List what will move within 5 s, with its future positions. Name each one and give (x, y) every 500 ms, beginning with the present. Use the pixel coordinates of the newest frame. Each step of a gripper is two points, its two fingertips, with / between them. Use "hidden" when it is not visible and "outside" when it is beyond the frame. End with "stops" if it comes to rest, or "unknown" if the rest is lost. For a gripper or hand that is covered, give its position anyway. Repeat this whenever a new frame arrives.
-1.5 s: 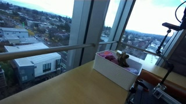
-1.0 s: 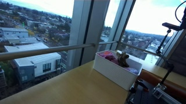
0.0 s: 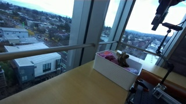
brown plush animal: (122, 60) (122, 60) (122, 60) (122, 60) (122, 60) (123, 61) (125, 64) (129, 69) (127, 74) (125, 75) (124, 75)
pink garment with orange patch: (109, 57) (109, 57) (109, 57) (110, 58) (110, 61) (111, 61) (111, 57) (114, 42) (113, 22) (88, 19) (51, 23)
lilac patterned garment: (126, 68) (126, 68) (126, 68) (126, 69) (126, 69) (126, 69) (121, 66) (114, 57) (113, 44) (87, 50) (49, 66)
cream cloth: hidden hidden hidden hidden hidden hidden hidden (101, 44) (96, 24) hidden hidden
gripper: (154, 30)/(153, 26) (131, 33)/(126, 33) (119, 41)/(114, 42) (114, 52)/(109, 54) (113, 61)/(109, 63) (111, 65)/(109, 66) (110, 57)/(109, 57) (112, 36)/(111, 35) (112, 5)/(111, 4) outside outside

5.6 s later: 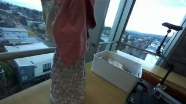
pink garment with orange patch: (73, 26) (78, 30) (74, 63) (71, 76) (69, 84) (67, 93) stops
lilac patterned garment: (69, 59) (71, 61) (68, 82) (69, 85) (71, 86) (73, 86) stops
cream cloth: (51, 19) (63, 26) (63, 66) hidden hidden hidden hidden hidden hidden hidden hidden
peach and off-white clothing: (115, 65) (115, 65) (115, 65) (115, 65) (115, 65) (115, 65) (115, 65) (115, 66) (113, 68) (111, 67) (109, 55)
gripper: outside (79, 5)/(77, 3) (77, 42)/(73, 42) (84, 43)/(71, 43) (103, 31)/(93, 29) (116, 43)/(108, 43) (120, 55)/(113, 55) (118, 65)/(111, 67) (116, 70)/(110, 73) (113, 70)/(111, 71) (113, 56)/(113, 56)

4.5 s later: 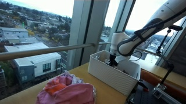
pink garment with orange patch: (67, 93) (67, 93) (66, 93) (66, 93) (66, 93) (65, 93) (63, 94) (61, 94) stops
peach and off-white clothing: (111, 67) (109, 54) (105, 52) (98, 64) (91, 75) (84, 83) (79, 86) (74, 90) (73, 88) stops
gripper: (113, 70)/(111, 71) (113, 54)/(113, 54) (111, 30)/(111, 30) (104, 7)/(104, 7) (94, 48)/(94, 48) (88, 78)/(88, 78) (79, 88)/(78, 88) (80, 74)/(72, 79) (100, 43)/(88, 45) (118, 45)/(110, 46) (125, 59)/(118, 60)

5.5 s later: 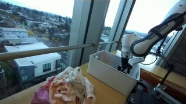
brown plush animal: (122, 76) (122, 76) (118, 69) (114, 62) (102, 51) (95, 62) (97, 73) (100, 83) (102, 90) stops
gripper: (128, 73)/(121, 76) (126, 76)/(122, 78) (122, 75)/(121, 76) (115, 58)/(114, 58) (103, 42)/(102, 42) (96, 54)/(95, 55) (99, 58)/(94, 61) (108, 44)/(98, 47) (114, 49)/(106, 51) (110, 63)/(102, 65) (109, 71)/(101, 73)

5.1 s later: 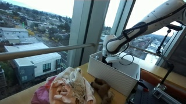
navy blue garment: (110, 72) (110, 72) (107, 68) (104, 57) (101, 39) (85, 39) (78, 63) (74, 86) stops
gripper: (109, 73)/(101, 74) (106, 74)/(102, 76) (104, 72)/(104, 73) (104, 55)/(104, 55) (103, 34)/(103, 34) (90, 24)/(90, 24) (84, 47)/(81, 48) (94, 42)/(84, 45) (113, 36)/(104, 37) (120, 45)/(113, 45) (115, 56)/(109, 58)

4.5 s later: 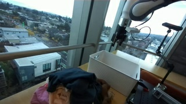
small white sock: hidden hidden hidden hidden hidden hidden (103, 54) (101, 46) (101, 70) (101, 80) (101, 80)
gripper: (120, 45)/(113, 46) (114, 57)/(109, 59) (111, 67)/(106, 70) (109, 71)/(106, 74) (108, 71)/(107, 72) (107, 68)/(107, 68) (107, 53)/(107, 53) (105, 39)/(105, 39) (105, 44)/(101, 47) (108, 42)/(99, 48) (105, 53)/(95, 63)

